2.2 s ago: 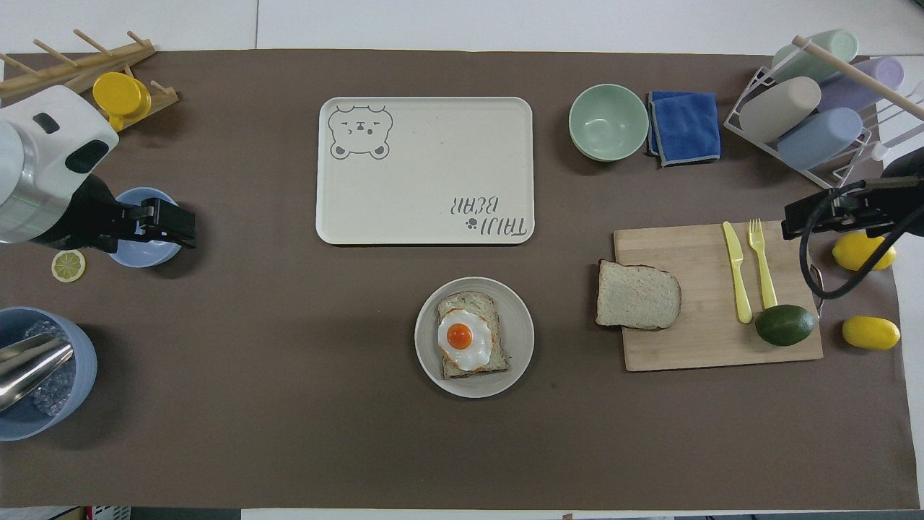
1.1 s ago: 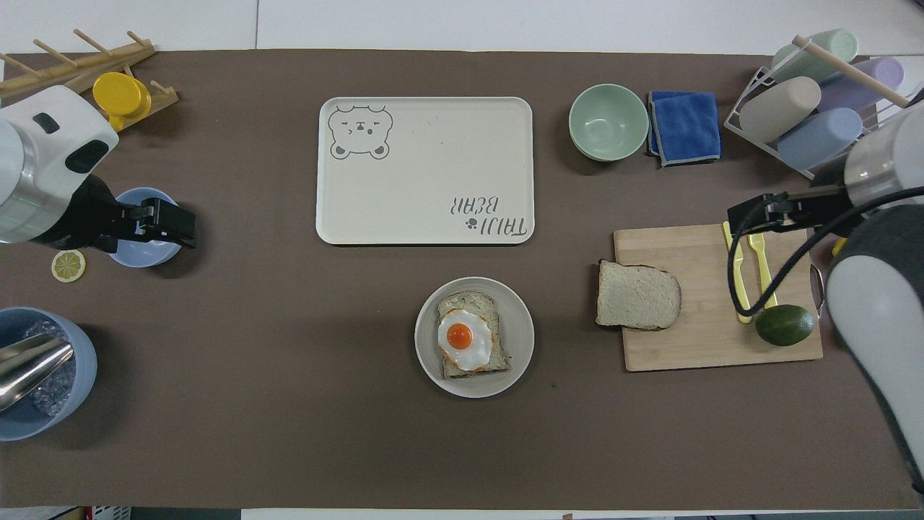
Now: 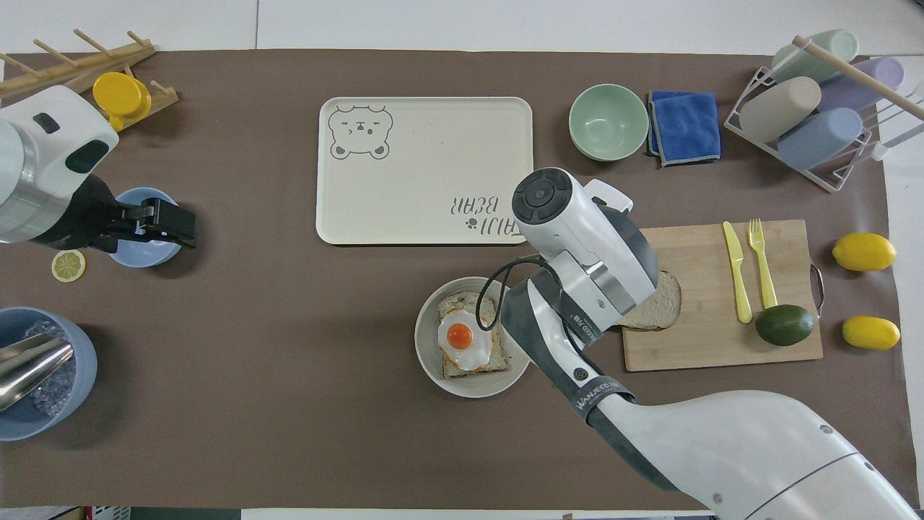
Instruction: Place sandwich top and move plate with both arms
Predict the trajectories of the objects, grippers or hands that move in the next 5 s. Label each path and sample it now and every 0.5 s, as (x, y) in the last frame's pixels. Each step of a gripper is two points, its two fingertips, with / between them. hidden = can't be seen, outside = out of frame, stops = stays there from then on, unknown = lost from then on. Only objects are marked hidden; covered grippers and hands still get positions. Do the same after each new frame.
plain bread slice: (637, 295) (638, 295) (638, 296) (605, 294) (500, 303) (485, 318) (485, 325) stops
robot's left gripper: (188, 237)/(113, 242) (188, 237)/(113, 242) (188, 237)/(113, 242) (188, 237)/(113, 242) (188, 237)/(113, 242) (186, 237)/(111, 242) (181, 236)/(106, 242) (181, 235)/(107, 241) (249, 255)/(182, 262) (365, 299)/(308, 305) (415, 315)/(363, 320)
robot's right gripper: (623, 268)/(571, 276) (637, 285)/(585, 293) (628, 294)/(605, 298) (603, 286)/(597, 288) (491, 311)/(486, 313) (467, 328)/(463, 329) (461, 336)/(444, 340) (531, 276)/(468, 281) (786, 234)/(707, 230) (800, 238)/(721, 238) (890, 239)/(808, 237)

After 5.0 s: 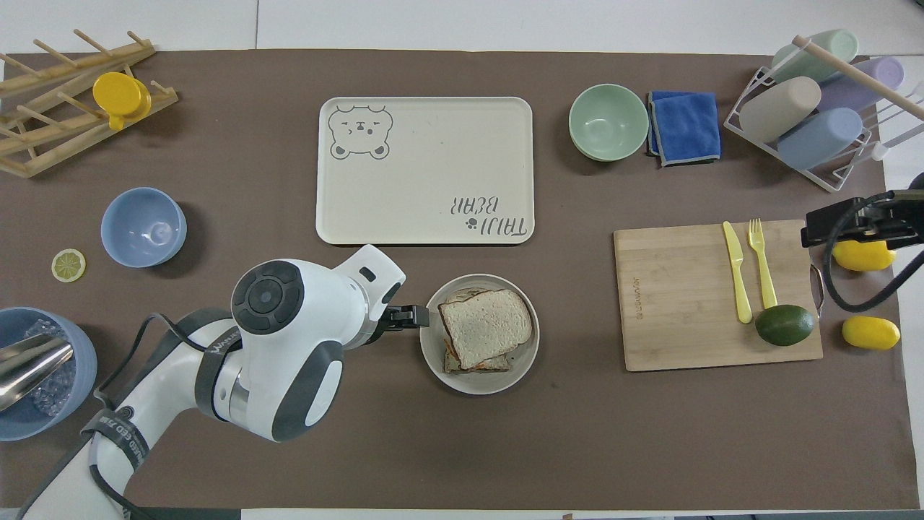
plain bread slice: (485, 326) (485, 326) (485, 326) (485, 326) (485, 326) (484, 318) (462, 256) (434, 190) (422, 170) stops
round white plate: (479, 334) (479, 334) (479, 334) (479, 334) (479, 333) (477, 328) (458, 270) (428, 203) (414, 181) stops
bread slice with egg: (476, 332) (476, 332) (476, 332) (476, 332) (476, 332) (476, 327) (455, 271) (424, 205) (409, 182) stops
robot's left gripper: (417, 316)/(365, 321) (431, 325)/(390, 330) (433, 328)/(403, 333) (429, 329)/(410, 332) (428, 331)/(416, 334) (426, 332)/(424, 333) (401, 283)/(399, 284) (368, 210)/(366, 211) (355, 173)/(353, 174) stops

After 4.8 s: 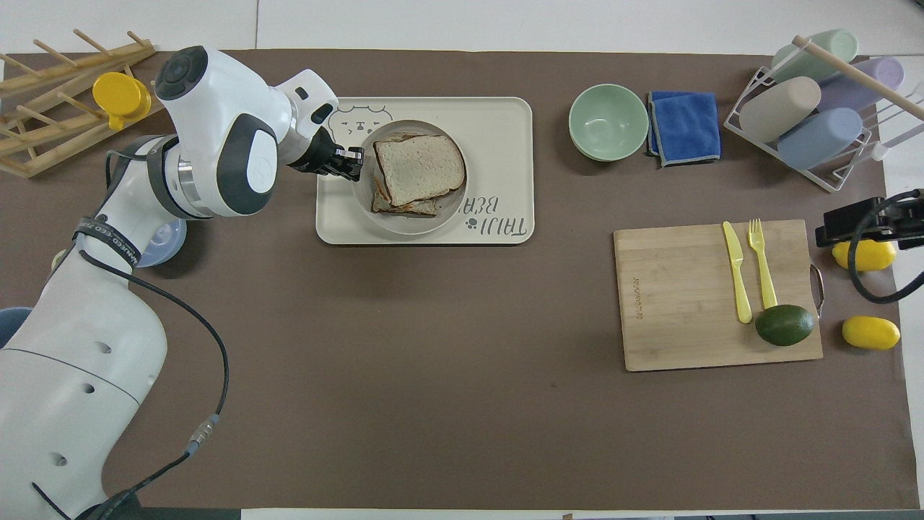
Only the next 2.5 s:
robot's left gripper: (355, 171)/(353, 171) (360, 165)/(338, 166) (319, 134)/(272, 140) (180, 148)/(116, 153) (123, 221)/(45, 227) (138, 262)/(62, 268)

